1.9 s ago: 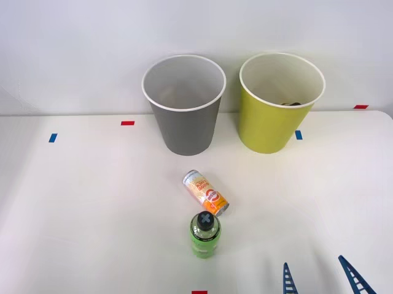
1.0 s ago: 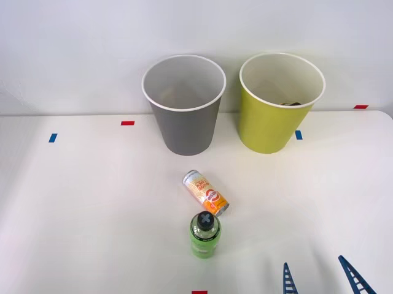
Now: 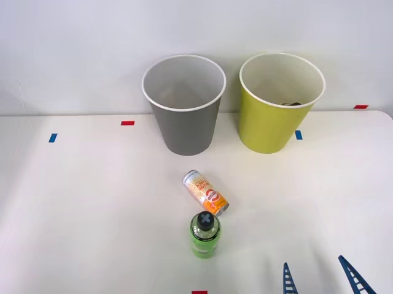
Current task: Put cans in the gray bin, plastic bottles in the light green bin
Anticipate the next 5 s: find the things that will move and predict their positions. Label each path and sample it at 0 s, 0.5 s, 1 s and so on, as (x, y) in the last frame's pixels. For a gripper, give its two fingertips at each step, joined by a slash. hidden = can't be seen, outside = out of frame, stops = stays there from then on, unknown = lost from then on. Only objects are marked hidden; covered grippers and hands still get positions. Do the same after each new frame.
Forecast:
green-label plastic bottle: (205, 235) (205, 235) (205, 235) (205, 235) (205, 235) (205, 235) (205, 235) (205, 235) (205, 235) (206, 233) (205, 225)
robot's right gripper: (288, 266)/(339, 260) (288, 266)/(339, 260) (287, 271)/(337, 264) (270, 266)/(314, 246) (251, 278)/(294, 250) (225, 277)/(266, 244) (207, 259)/(246, 226) (191, 241)/(228, 211) (175, 228)/(212, 199) (183, 220)/(205, 202) (192, 213)/(199, 207)

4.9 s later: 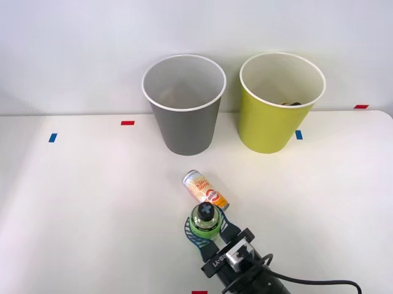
green-label plastic bottle: (205, 227) (208, 205) (225, 148) (239, 69) (255, 40) (269, 23) (276, 31) (274, 45) (262, 104) stops
amber bottle with black cap: (282, 124) (282, 124) (282, 124) (282, 124) (282, 124) (282, 124) (282, 124) (282, 124) (281, 115) stops
robot's right gripper: (191, 213)/(199, 208) (194, 190)/(202, 184) (210, 128)/(219, 124) (228, 49)/(237, 46) (244, 7)/(253, 6) (259, 6)/(268, 5) (268, 17)/(276, 15) (259, 19)/(287, 15) (248, 12)/(288, 10) (260, 39)/(301, 40) (292, 118)/(331, 122)

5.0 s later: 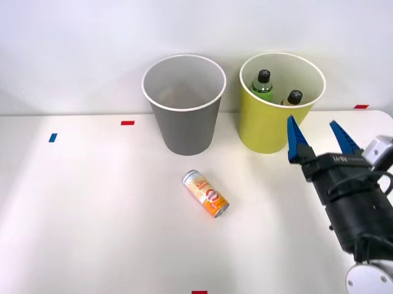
robot's right gripper: (292, 118)/(331, 122) (303, 169)/(342, 175) (307, 181)/(348, 187) (308, 202)/(356, 207) (295, 222)/(337, 226) (281, 244)/(321, 243) (278, 257)/(321, 252) (277, 266)/(323, 264) (278, 270)/(324, 268) stops

